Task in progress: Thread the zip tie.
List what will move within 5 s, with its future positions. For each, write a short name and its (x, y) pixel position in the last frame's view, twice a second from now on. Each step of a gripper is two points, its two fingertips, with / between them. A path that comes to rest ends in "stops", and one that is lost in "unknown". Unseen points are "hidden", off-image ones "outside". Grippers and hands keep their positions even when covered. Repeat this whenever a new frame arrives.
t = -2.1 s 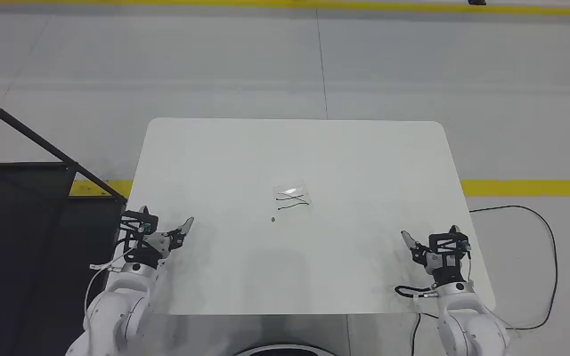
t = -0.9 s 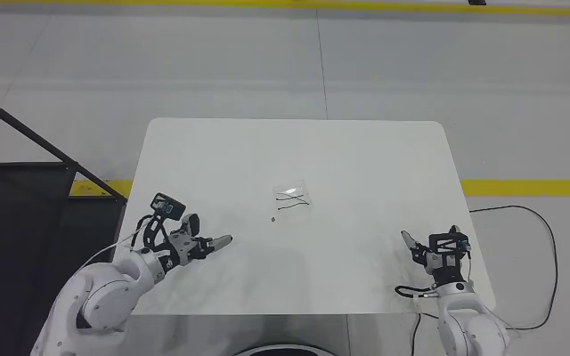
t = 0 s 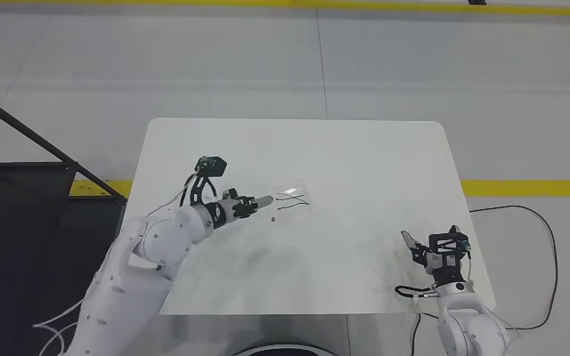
robot's left gripper: (234, 196)/(274, 199) (239, 198)/(284, 201) (241, 202)/(287, 196) (245, 202)/(291, 189) (251, 201)/(295, 187) (260, 199)/(291, 190) (263, 199)/(290, 189) (266, 200)/(288, 192) (268, 201)/(287, 194) (268, 201)/(287, 194) (274, 199)/(283, 195)

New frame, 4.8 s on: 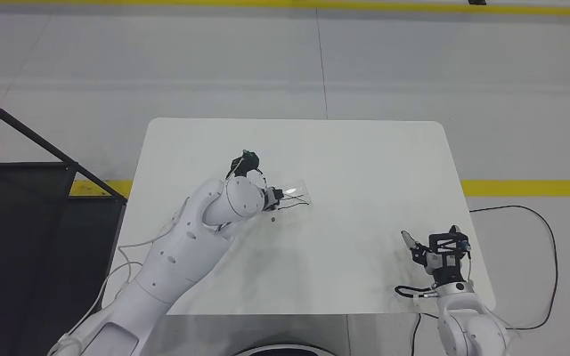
black zip tie: (289, 198) (290, 199) (287, 199) (286, 197) (285, 195) (283, 192) (282, 191) (285, 195) (288, 208) (296, 212) (304, 216)
robot's left gripper: (270, 200)/(286, 194) (277, 198)/(279, 197) (276, 197)/(277, 197) (275, 198)/(276, 197) (274, 197)/(275, 196) (273, 190)/(274, 190) (272, 190)/(273, 190) (276, 193)/(276, 193) (275, 203)/(276, 203) (293, 208)/(293, 209) (296, 213)/(297, 213)
robot's right gripper: (400, 233)/(457, 228) (400, 233)/(457, 228) (400, 233)/(457, 228) (400, 233)/(457, 228) (400, 233)/(457, 228) (400, 233)/(457, 228) (400, 233)/(457, 228) (371, 239)/(415, 212) (357, 261)/(382, 215) (344, 272)/(346, 222) (352, 269)/(348, 219)

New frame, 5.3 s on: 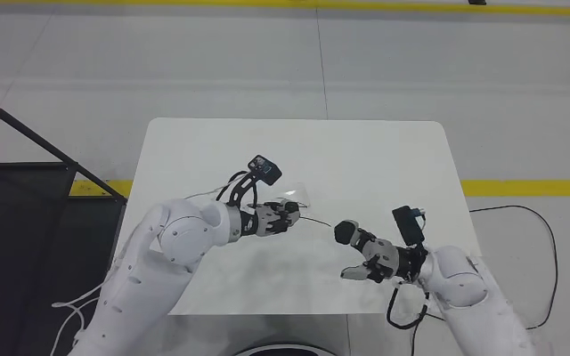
black zip tie: (309, 219) (312, 217) (304, 215) (305, 216) (307, 217) (307, 218) (308, 217) (328, 205) (332, 190) (330, 175) (327, 176)
robot's left gripper: (300, 213)/(301, 214) (302, 211)/(303, 212) (294, 210)/(295, 211) (296, 210)/(296, 211) (298, 211)/(299, 212) (298, 213)/(298, 213) (298, 211)/(300, 212) (282, 188)/(310, 211) (281, 188)/(309, 211) (285, 173)/(300, 192) (289, 174)/(307, 192)
robot's right gripper: (344, 277)/(337, 226) (354, 247)/(334, 215) (344, 242)/(328, 215) (323, 234)/(318, 222) (319, 227)/(316, 221) (318, 222)/(316, 219) (318, 220)/(318, 219) (336, 201)/(336, 201) (339, 190)/(339, 190) (333, 179)/(333, 179) (329, 180)/(329, 180)

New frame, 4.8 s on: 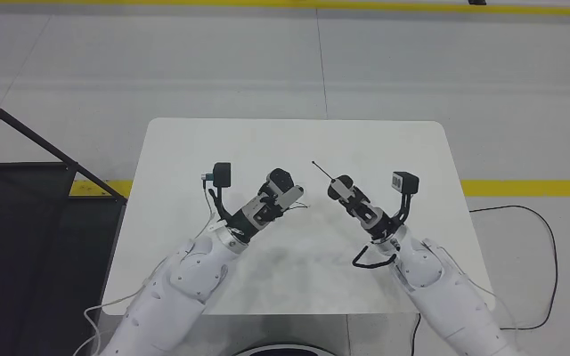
black zip tie: (329, 175) (325, 177) (322, 179) (321, 180) (321, 180) (320, 180) (320, 179) (319, 180) (319, 181) (316, 179) (294, 178)
robot's left gripper: (285, 173)/(300, 192) (304, 168)/(317, 180) (313, 169)/(321, 176) (316, 171)/(320, 174) (317, 171)/(320, 174) (318, 172)/(318, 172) (317, 171)/(317, 171) (315, 168)/(320, 172) (318, 171)/(318, 171) (318, 170)/(318, 171) (296, 165)/(296, 165)
robot's right gripper: (333, 179)/(333, 179) (327, 181)/(327, 181) (324, 182)/(324, 182) (325, 182)/(324, 182) (325, 182)/(325, 182) (325, 182)/(325, 182) (324, 183)/(324, 183) (323, 184)/(323, 184) (323, 185)/(323, 185) (324, 184)/(323, 184) (344, 190)/(341, 177)

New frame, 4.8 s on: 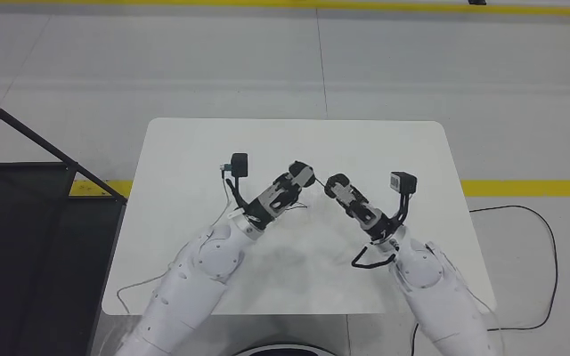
black zip tie: (313, 177) (266, 179) (246, 175) (228, 172) (219, 171) (207, 170) (206, 168) (199, 164) (195, 161) (195, 160) (206, 160)
robot's left gripper: (311, 166)/(311, 166) (263, 169)/(263, 169) (261, 170)/(261, 170) (223, 164)/(223, 164) (213, 161)/(213, 161) (205, 160)/(205, 160) (205, 160)/(205, 160) (195, 155)/(194, 155) stops
robot's right gripper: (335, 186)/(331, 179) (341, 196)/(341, 181) (313, 207)/(330, 182) (276, 229)/(315, 192) (262, 234)/(303, 193) (264, 217)/(289, 194) (269, 213)/(284, 199) (270, 212)/(282, 201) (272, 211)/(281, 203) (273, 210)/(280, 203) (277, 202)/(278, 202)

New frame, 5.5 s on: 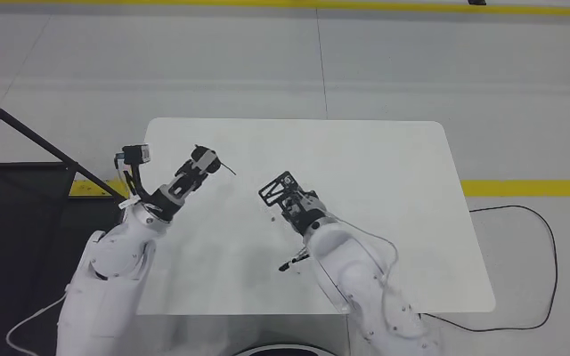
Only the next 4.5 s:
black zip tie: (216, 160) (240, 171) (256, 190) (269, 207) (274, 207) (279, 210) stops
robot's left gripper: (214, 150)/(214, 150) (241, 161)/(242, 161) (259, 175)/(259, 175) (276, 200)/(276, 200) (279, 202)/(279, 202) (287, 203)/(287, 203) stops
robot's right gripper: (287, 190)/(287, 190) (288, 191)/(289, 191) (290, 191)/(290, 191) (290, 208)/(290, 207) (286, 206)/(286, 205) (286, 206)/(286, 205) (291, 201)/(291, 200) (290, 199)/(290, 198) (288, 198)/(288, 197) (280, 207)/(280, 206)

